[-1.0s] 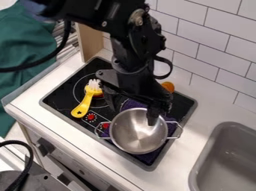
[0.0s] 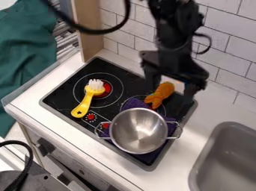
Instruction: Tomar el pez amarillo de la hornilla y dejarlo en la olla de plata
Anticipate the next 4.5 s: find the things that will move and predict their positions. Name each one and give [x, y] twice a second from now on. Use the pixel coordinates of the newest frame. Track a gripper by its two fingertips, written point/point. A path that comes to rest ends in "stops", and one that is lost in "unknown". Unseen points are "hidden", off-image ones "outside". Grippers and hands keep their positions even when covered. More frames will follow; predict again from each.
yellow-orange toy fish: [160, 95] [160, 95] [160, 95] [160, 95] [160, 95] [159, 97] [158, 87] [147, 85] [129, 110] [129, 123]
black robot gripper: [152, 89]/[188, 100] [164, 88]/[195, 100] [161, 81]/[188, 91] [157, 86]/[182, 95] [158, 88]/[179, 95] [159, 91]/[175, 98] [162, 78]/[175, 84] [151, 75]/[165, 81] [134, 97]/[148, 103] [131, 110]/[149, 117]

